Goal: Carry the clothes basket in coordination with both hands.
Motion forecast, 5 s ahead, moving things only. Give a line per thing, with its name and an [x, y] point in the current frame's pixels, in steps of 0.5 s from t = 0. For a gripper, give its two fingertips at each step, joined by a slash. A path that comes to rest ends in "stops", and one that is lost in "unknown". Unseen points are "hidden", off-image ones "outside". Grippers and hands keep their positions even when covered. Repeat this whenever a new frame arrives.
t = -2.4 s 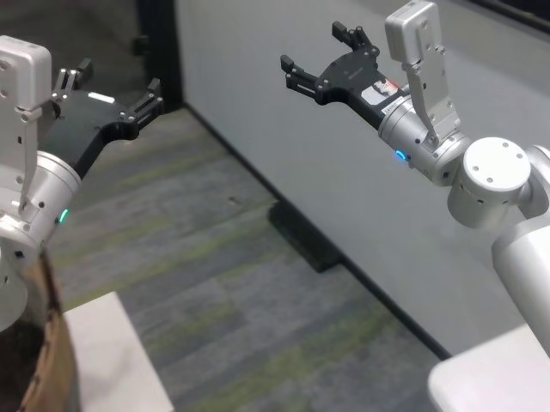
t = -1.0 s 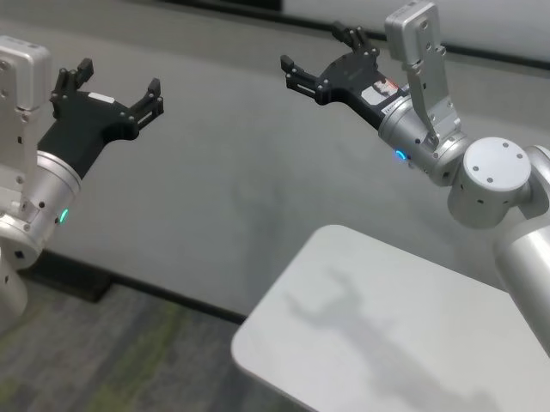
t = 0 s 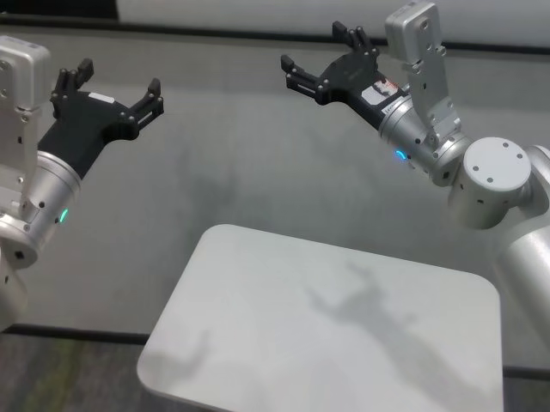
robot's left gripper: [86, 49]/[151, 69] [86, 49]/[151, 69] [86, 49]/[151, 69] [86, 49]/[151, 69] [86, 49]/[151, 69] [91, 59]/[155, 78] [111, 84]/[169, 106] [125, 102]/[181, 126] [129, 108]/[185, 134] stops
robot's right gripper: [281, 60]/[328, 30] [281, 60]/[328, 30] [281, 60]/[328, 30] [281, 60]/[328, 30] [281, 60]/[328, 30] [282, 69]/[329, 42] [278, 100]/[324, 78] [270, 118]/[317, 97] stops

